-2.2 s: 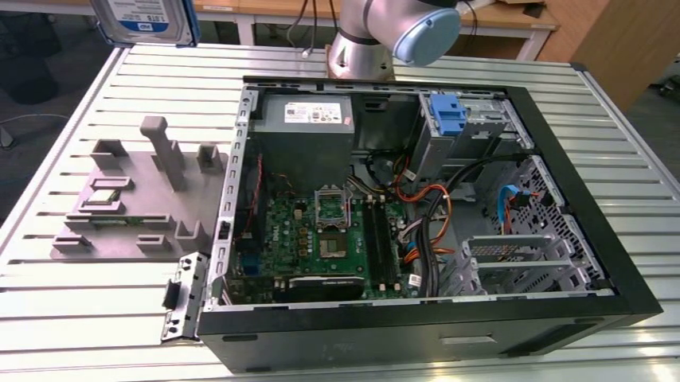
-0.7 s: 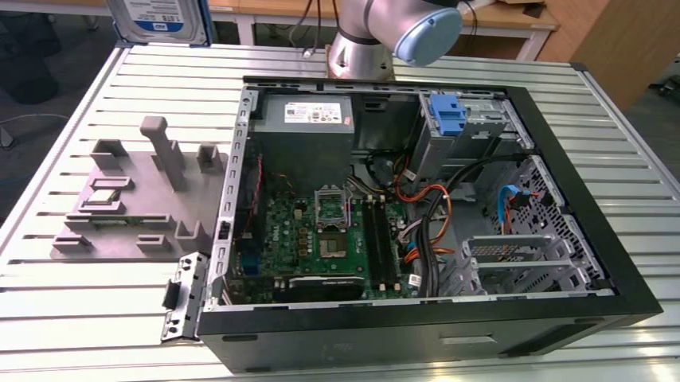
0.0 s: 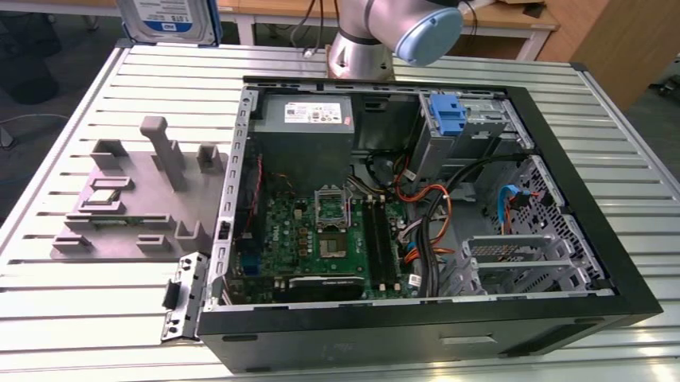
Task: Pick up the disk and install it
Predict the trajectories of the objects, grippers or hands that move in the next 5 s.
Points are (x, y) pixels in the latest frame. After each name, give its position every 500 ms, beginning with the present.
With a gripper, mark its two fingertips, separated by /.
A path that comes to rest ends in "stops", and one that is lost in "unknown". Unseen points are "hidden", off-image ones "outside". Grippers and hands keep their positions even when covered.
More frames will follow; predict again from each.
hard disk in blue caddy: (168, 15) (174, 15) (178, 15) (180, 15) (180, 15) (185, 15) (190, 15) (197, 15) (204, 15) (210, 15) (213, 15)

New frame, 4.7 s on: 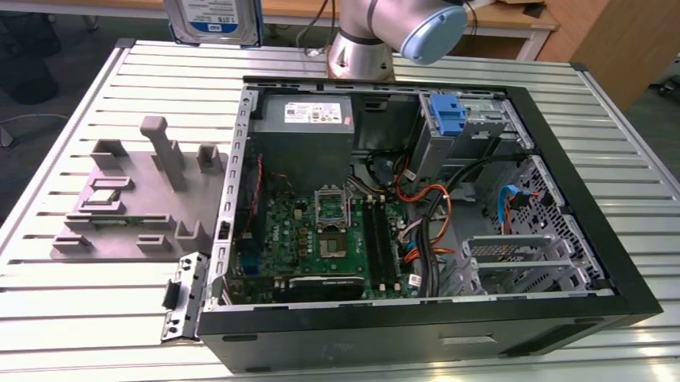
hard disk in blue caddy: (212, 15) (213, 15) (214, 15) (215, 15) (216, 16) (217, 16) (220, 16) (224, 17) (229, 18) (234, 19) (243, 20)

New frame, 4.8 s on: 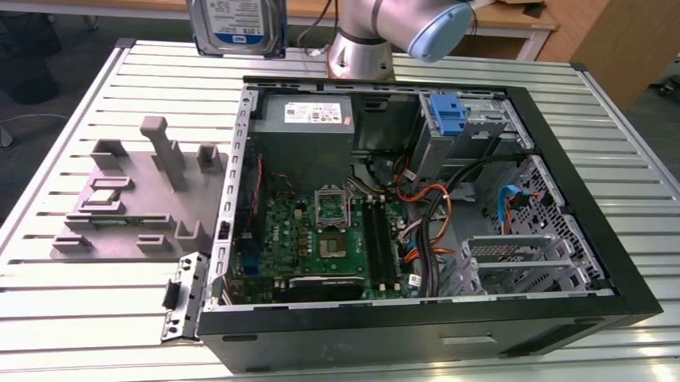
hard disk in blue caddy: (237, 19) (252, 20) (265, 22) (278, 23) (287, 24) (293, 24) stops

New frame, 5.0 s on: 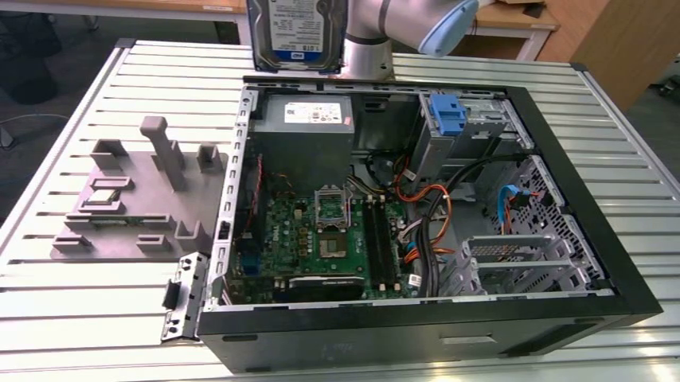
hard disk in blue caddy: (297, 27) (300, 28) (304, 30) (311, 32) (319, 34) (329, 36) (338, 38) (347, 41) (354, 45) (360, 48) (366, 50)
gripper: outside outside outside outside outside outside outside outside/(353, 1) outside/(360, 6) outside/(368, 10) (372, 0)/(374, 14)

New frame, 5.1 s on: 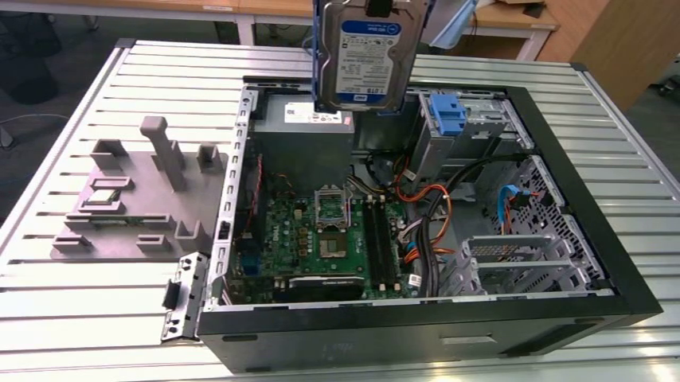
hard disk in blue caddy: (367, 51) (370, 52) (372, 53) (372, 53) (376, 56) (380, 60) (384, 63) (387, 67) (390, 69) stops
gripper: (373, 1)/(375, 15) (377, 3)/(379, 17) (377, 3)/(379, 17) (377, 3)/(380, 17) (380, 7)/(383, 21) (385, 11)/(388, 26) (389, 16)/(392, 31) (393, 21)/(396, 36) (395, 23)/(399, 38) stops

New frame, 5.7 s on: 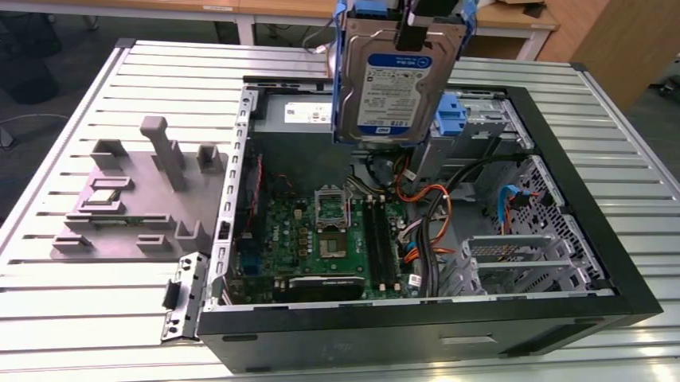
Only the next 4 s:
hard disk in blue caddy: (395, 76) (396, 78) (397, 79) (397, 80) (397, 81) (397, 81) (399, 86) (401, 92) (403, 99)
gripper: (401, 32)/(405, 48) (402, 34)/(406, 51) (402, 35)/(406, 51) (403, 35)/(406, 52) (403, 35)/(406, 52) (403, 36)/(407, 53) (405, 41)/(409, 58) (407, 49)/(411, 67) (409, 56)/(413, 75)

